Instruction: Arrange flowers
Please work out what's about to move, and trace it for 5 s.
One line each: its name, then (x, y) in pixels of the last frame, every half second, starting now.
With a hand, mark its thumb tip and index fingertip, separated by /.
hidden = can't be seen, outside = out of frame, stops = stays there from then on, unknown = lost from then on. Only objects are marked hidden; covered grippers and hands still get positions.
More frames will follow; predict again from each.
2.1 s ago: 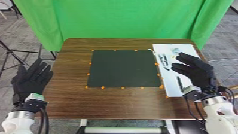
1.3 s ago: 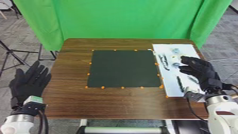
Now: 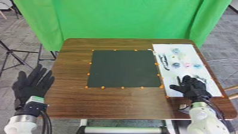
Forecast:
short dark green stem: (181, 84) (181, 84) (181, 84) (181, 84) (181, 84) (181, 84) hidden hidden (176, 83) (163, 76) (140, 69)
left robot hand: (22, 71)/(40, 64) (21, 72)/(40, 65) (24, 72)/(43, 65) (24, 72)/(43, 65) (23, 72)/(42, 65) (24, 72)/(43, 65) (24, 72)/(44, 66) (25, 73)/(44, 66) (25, 72)/(44, 66) (24, 71)/(43, 64) (21, 69)/(40, 62)
right robot hand: (170, 86)/(182, 83) (172, 90)/(183, 83) (174, 90)/(186, 82) (175, 87)/(186, 79) (175, 86)/(184, 78) (174, 86)/(180, 79) (173, 85)/(178, 78) (172, 84)/(176, 77) (170, 82)/(174, 75) (158, 73)/(162, 67) (135, 65)/(140, 59)

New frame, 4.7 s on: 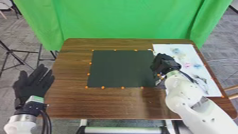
short dark green stem: (154, 71) (130, 67) hidden hidden hidden hidden hidden (106, 79) stops
left robot hand: (23, 71)/(42, 64) (20, 68)/(39, 61) (23, 65)/(41, 59) (34, 63)/(50, 60) (44, 60)/(60, 57) (47, 58)/(63, 55) (46, 60)/(62, 57) (42, 63)/(58, 60) (30, 65)/(48, 60) (18, 67)/(37, 61) (18, 67)/(37, 61)
right robot hand: (151, 68)/(155, 63) (125, 63)/(130, 56) (113, 69)/(116, 62) (107, 76)/(108, 69) (103, 78)/(105, 71) (103, 77)/(104, 71) (102, 77)/(104, 70) (110, 76)/(114, 69) (148, 69)/(158, 63) (186, 63)/(201, 57) (193, 76)/(207, 70)

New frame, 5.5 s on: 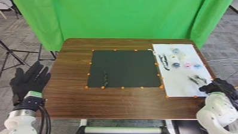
branched green sprig: (199, 83) (199, 83) (199, 83) (199, 83) (202, 82) (187, 74) (163, 68) (135, 71) (126, 76) (121, 79) (121, 78)
left robot hand: (19, 67)/(38, 61) (20, 68)/(39, 62) (22, 69)/(40, 63) (22, 70)/(41, 64) (22, 71)/(41, 66) (23, 72)/(42, 66) (26, 71)/(45, 65) (31, 69)/(50, 64) (36, 68)/(54, 63) (39, 68)/(56, 64) (40, 67)/(57, 64)
right robot hand: (200, 89)/(212, 83) (204, 90)/(212, 85) (204, 85)/(209, 86) (198, 85)/(207, 87) (203, 83)/(208, 87) (187, 75)/(191, 79) (164, 70)/(169, 73) (138, 70)/(143, 70) (127, 76)/(131, 72) (123, 81)/(125, 75) (123, 80)/(125, 74)

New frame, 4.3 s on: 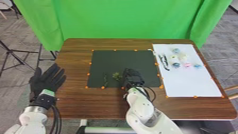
left robot hand: (38, 68)/(56, 64) (40, 67)/(57, 64) (41, 67)/(58, 64) (42, 67)/(58, 64) (39, 69)/(57, 65) (40, 69)/(57, 66) (44, 69)/(61, 65) (42, 68)/(59, 64) (34, 68)/(52, 63) (33, 69)/(51, 64) (35, 69)/(53, 63)
right robot hand: (123, 82)/(125, 76) (123, 81)/(125, 75) (123, 80)/(125, 74) (124, 78)/(127, 71) (126, 73)/(134, 65) (126, 79)/(131, 72) (124, 80)/(127, 73) (131, 74)/(138, 66) (150, 68)/(160, 60) (155, 63)/(164, 56) (158, 62)/(165, 55)

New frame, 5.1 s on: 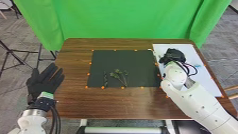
long dark green leaves: (164, 62) (164, 62) (164, 62) (164, 61) (159, 60) (145, 72) (140, 76) (142, 77) stops
left robot hand: (35, 68)/(53, 63) (37, 66)/(55, 61) (38, 65)/(56, 61) (39, 66)/(56, 61) (38, 66)/(56, 61) (36, 64)/(54, 59) (36, 63)/(54, 58) (34, 63)/(53, 58) (33, 63)/(52, 58) (32, 63)/(50, 58) (32, 65)/(51, 59)
right robot hand: (159, 62)/(165, 55) (161, 64)/(164, 58) (161, 65)/(164, 60) (162, 65)/(164, 60) (158, 66)/(162, 62) (144, 72)/(148, 68) (139, 79)/(143, 73) (140, 80)/(145, 74) (141, 79)/(148, 71) (152, 70)/(155, 62) (168, 69)/(170, 59)

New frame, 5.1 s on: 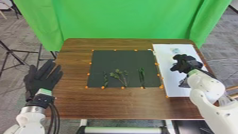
dark blue flower: (176, 65) (176, 65) (176, 65) (148, 65) (121, 65) (103, 67) (101, 72) (100, 76) (101, 78) stops
left robot hand: (32, 65)/(51, 60) (33, 66)/(52, 60) (35, 66)/(52, 60) (37, 64)/(55, 59) (39, 62)/(57, 58) (42, 61)/(59, 57) (45, 61)/(61, 58) (47, 62)/(62, 58) (46, 62)/(59, 58) (41, 63)/(56, 59) (31, 65)/(51, 60)
right robot hand: (171, 70)/(174, 58) (172, 70)/(174, 61) (173, 71)/(175, 63) (147, 70)/(147, 62) (120, 68)/(120, 61) (103, 69)/(102, 62) (101, 74)/(99, 67) (100, 75)/(98, 67) (101, 73)/(100, 63) (114, 71)/(114, 60) (143, 68)/(144, 60)

